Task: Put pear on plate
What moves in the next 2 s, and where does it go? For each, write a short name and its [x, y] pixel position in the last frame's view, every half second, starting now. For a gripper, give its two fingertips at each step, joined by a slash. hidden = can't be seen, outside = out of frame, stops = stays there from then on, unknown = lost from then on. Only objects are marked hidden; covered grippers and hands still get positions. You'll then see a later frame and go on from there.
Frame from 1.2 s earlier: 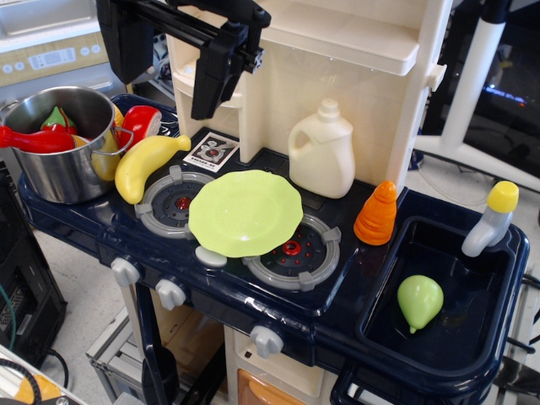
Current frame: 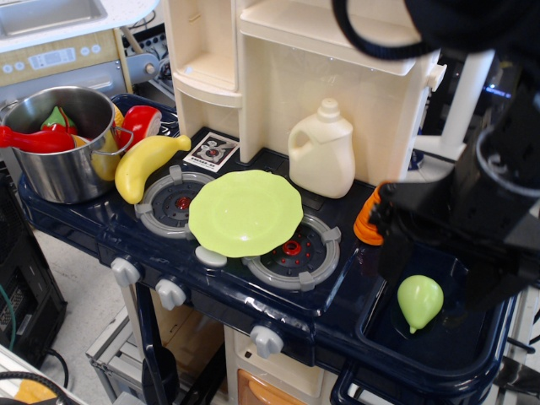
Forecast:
black robot gripper: [389, 279]/[477, 311] [391, 288]/[475, 317] [393, 296]/[472, 323] [391, 305]/[467, 330] [386, 314]/[459, 337]

